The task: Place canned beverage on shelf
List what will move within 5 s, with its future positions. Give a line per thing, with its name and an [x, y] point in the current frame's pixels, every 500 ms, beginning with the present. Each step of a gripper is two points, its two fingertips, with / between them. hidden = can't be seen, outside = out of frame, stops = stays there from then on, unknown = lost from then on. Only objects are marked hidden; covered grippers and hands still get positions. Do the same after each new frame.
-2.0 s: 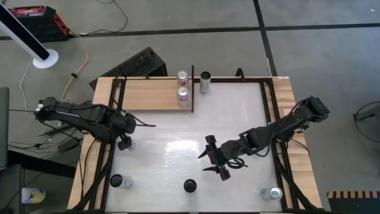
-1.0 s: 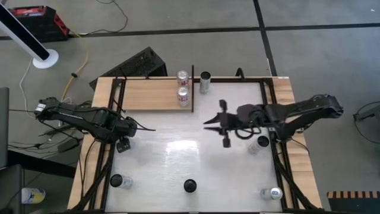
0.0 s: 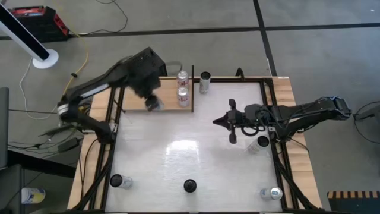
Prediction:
slim silver and blue can: [156, 102] [163, 84] [166, 81] stops
robot's left gripper: [152, 93]/[156, 100] [160, 74]/[164, 80] [164, 74]/[167, 79] [163, 73]/[168, 81] [162, 74]/[168, 82] [163, 73]/[167, 80] [162, 75]/[168, 80] stops
robot's right gripper: [213, 123]/[213, 122] [214, 118]/[214, 117] [215, 110]/[215, 109] [215, 109]/[215, 108] [215, 111]/[215, 109] [215, 112]/[215, 110] [216, 112]/[216, 110] [216, 113]/[216, 111] [216, 116]/[216, 114] stops

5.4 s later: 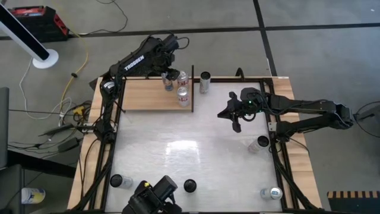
robot's left gripper: [163, 76]/[170, 80] [162, 76]/[169, 80] [161, 75]/[169, 79] [161, 74]/[169, 78] [161, 74]/[169, 79] [160, 74]/[169, 79] [155, 68]/[164, 74] [155, 75]/[162, 86] [175, 93]/[175, 109] [178, 98]/[177, 114] [178, 95]/[178, 112]
robot's right gripper: [217, 117]/[217, 115] [218, 117]/[217, 115] [218, 117]/[218, 115] [218, 117]/[218, 115] [218, 117]/[218, 115] [218, 117]/[218, 115] [217, 116]/[217, 115] [219, 130]/[219, 129] [240, 170]/[240, 170] [269, 189]/[271, 188] [272, 190]/[284, 186]

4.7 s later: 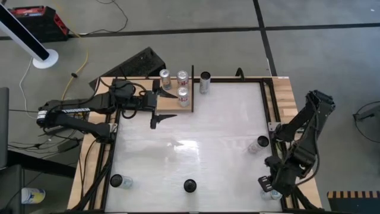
slim silver and blue can: [271, 194] [271, 194] [271, 194] hidden hidden hidden [219, 129] [212, 127] hidden [217, 128] [217, 128]
robot's left gripper: [178, 97]/[177, 114] [178, 95]/[178, 112] [178, 95]/[178, 111] [178, 95]/[178, 111] [177, 98]/[177, 114] [177, 98]/[176, 114] [177, 98]/[176, 114] [175, 87]/[176, 102] [175, 87]/[176, 102] [175, 89]/[176, 104] [175, 101]/[174, 116]
robot's right gripper: [275, 189]/[279, 187] [270, 193]/[286, 188] [269, 196]/[285, 191] [267, 200]/[281, 194] [262, 188]/[270, 183] [233, 157]/[239, 151] [220, 133]/[221, 124] [220, 129]/[217, 120] [220, 131]/[216, 118] [232, 131]/[234, 120] [224, 130]/[224, 130]

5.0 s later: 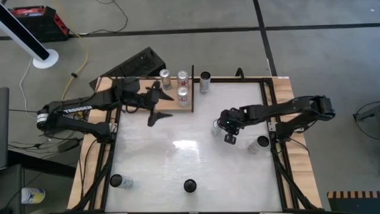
slim silver and blue can: [217, 128] [204, 132] [203, 133] [201, 134] [201, 135] [200, 136] [190, 128] [176, 114] [172, 106] [167, 97] [166, 94]
robot's left gripper: [175, 101]/[174, 116] [177, 112]/[175, 126] [183, 115]/[180, 129] [206, 122]/[203, 136] [208, 127]/[204, 139] [206, 129]/[204, 139] [198, 126]/[194, 135] [173, 101]/[172, 110] [167, 87]/[167, 94] stops
robot's right gripper: [224, 130]/[224, 130] [208, 131]/[208, 131] [205, 126]/[205, 126] [217, 123]/[217, 123] [218, 124]/[218, 124] [218, 123]/[218, 123] stops

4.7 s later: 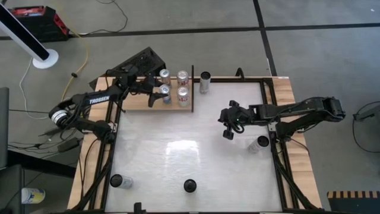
robot's left gripper: [168, 86]/[169, 93] [169, 86]/[170, 93] [169, 86]/[169, 95] [170, 83]/[170, 92] [170, 83]/[170, 93] [167, 82]/[168, 92] [168, 82]/[169, 93] [177, 87]/[176, 99] [180, 97]/[178, 109] [182, 96]/[179, 109] [183, 100]/[180, 112]
robot's right gripper: [218, 121]/[218, 120] [219, 121]/[219, 121] [219, 121]/[219, 121] [219, 121]/[219, 121] [219, 121]/[219, 121] [219, 121]/[219, 121] [219, 121]/[219, 121] [218, 120]/[218, 120] [237, 134]/[237, 133] [255, 137]/[259, 132] [255, 143]/[265, 133]

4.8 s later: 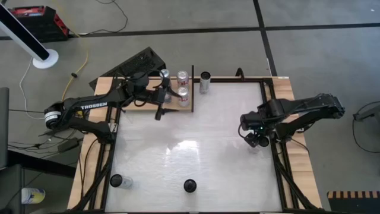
white can with black top: [258, 144] hidden hidden hidden hidden hidden hidden [210, 140] [208, 136] [205, 132] [204, 128]
robot's left gripper: [182, 97]/[180, 110] [183, 101]/[180, 113] [183, 102]/[179, 115] [183, 105]/[179, 117] [182, 106]/[178, 118] [185, 116]/[179, 128] [205, 129]/[199, 141] [213, 129]/[210, 139] [211, 131]/[208, 141] [210, 130]/[208, 139] [210, 126]/[208, 135]
robot's right gripper: [256, 141]/[264, 133] [258, 146]/[269, 136] [259, 147]/[270, 137] [258, 146]/[270, 137] [258, 145]/[270, 137] [256, 147]/[264, 139] [236, 146]/[240, 137] [219, 142]/[220, 131] [210, 137]/[211, 126] [208, 134]/[210, 122] [210, 133]/[212, 121]

